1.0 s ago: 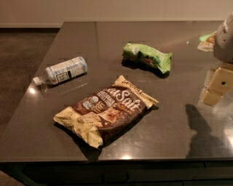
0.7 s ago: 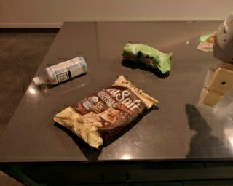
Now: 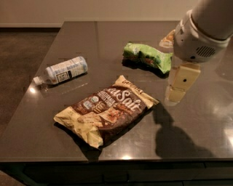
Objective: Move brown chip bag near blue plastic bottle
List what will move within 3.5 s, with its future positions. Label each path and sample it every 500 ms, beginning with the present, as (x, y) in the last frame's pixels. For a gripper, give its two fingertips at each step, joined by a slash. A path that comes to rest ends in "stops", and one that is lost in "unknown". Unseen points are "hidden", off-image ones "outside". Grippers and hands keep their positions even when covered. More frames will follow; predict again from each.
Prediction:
robot gripper: (170, 104)/(160, 45) (147, 109)/(131, 56) (139, 113)/(121, 66) (134, 114)/(117, 75) (130, 110)/(118, 87) (121, 97)/(118, 91) (111, 82)/(109, 79) (104, 74)/(102, 71)

